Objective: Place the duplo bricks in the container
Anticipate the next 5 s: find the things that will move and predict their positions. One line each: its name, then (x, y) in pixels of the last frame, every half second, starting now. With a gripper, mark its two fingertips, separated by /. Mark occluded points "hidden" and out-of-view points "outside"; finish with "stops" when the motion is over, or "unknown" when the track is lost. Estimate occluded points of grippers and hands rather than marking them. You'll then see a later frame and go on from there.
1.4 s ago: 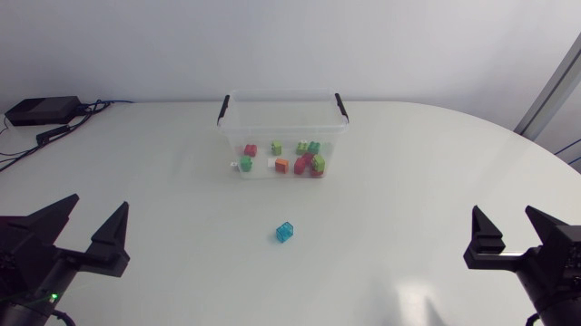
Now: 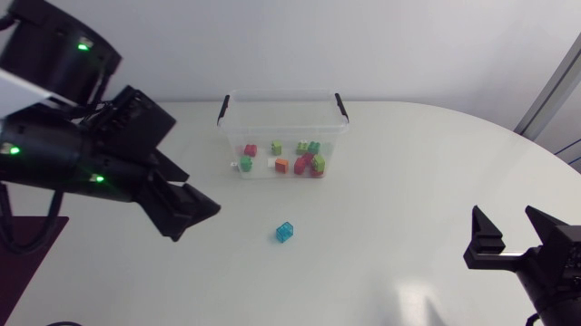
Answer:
translucent blue duplo brick: (285, 232) (285, 232) (285, 232) (285, 232) (285, 232) (283, 235) hidden (270, 124) (255, 86) (266, 158) (266, 156)
robot's left gripper: (189, 185)/(221, 220) (246, 212)/(273, 248) (268, 243)/(291, 279) (277, 223)/(301, 253) (273, 225)/(295, 254) (280, 235)/(290, 249) (283, 231)/(288, 239) (268, 123)/(276, 128) (252, 86)/(260, 90) (242, 95)/(267, 108) (187, 72)/(224, 88)

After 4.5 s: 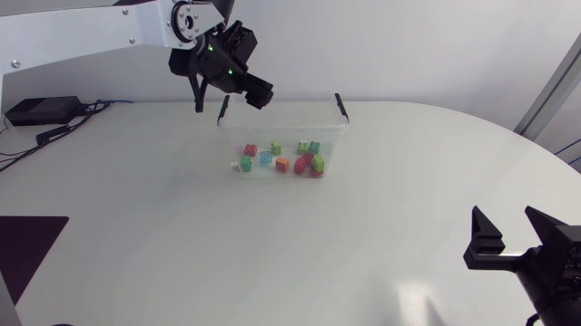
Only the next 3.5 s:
robot's left gripper: (242, 95)/(267, 108) (187, 72)/(224, 88) (70, 44)/(129, 63) outside/(26, 67) outside/(8, 131) outside/(15, 158) (23, 177)/(87, 183) (75, 202)/(126, 205)
robot's right gripper: (466, 213)/(521, 213) (466, 213)/(521, 213) (466, 213)/(521, 213) (466, 213)/(521, 213) (466, 213)/(521, 213) (466, 213)/(521, 213) (460, 208)/(514, 208) (456, 203)/(507, 202)

